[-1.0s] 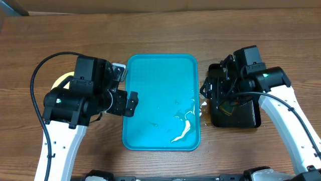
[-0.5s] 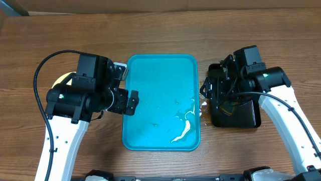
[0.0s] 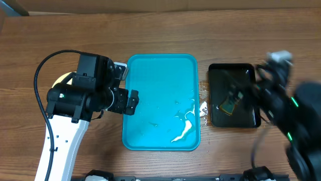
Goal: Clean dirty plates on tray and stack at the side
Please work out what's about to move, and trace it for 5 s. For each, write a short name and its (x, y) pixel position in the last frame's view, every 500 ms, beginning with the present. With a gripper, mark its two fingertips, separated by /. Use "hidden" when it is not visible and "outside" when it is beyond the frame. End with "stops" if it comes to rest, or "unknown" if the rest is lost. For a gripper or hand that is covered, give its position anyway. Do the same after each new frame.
robot's left gripper: (111, 96)/(138, 101) (111, 95)/(138, 101) (111, 95)/(137, 101) (111, 95)/(137, 101) (111, 95)/(137, 101) (110, 96)/(137, 101) (88, 86)/(119, 91) (86, 99)/(117, 103) (94, 101)/(122, 105) (97, 105)/(124, 109) (97, 105)/(123, 109)
robot's right gripper: (218, 77)/(248, 69) (244, 98)/(275, 97) (235, 104)/(263, 102) (228, 102)/(254, 98) (226, 105)/(252, 100) stops

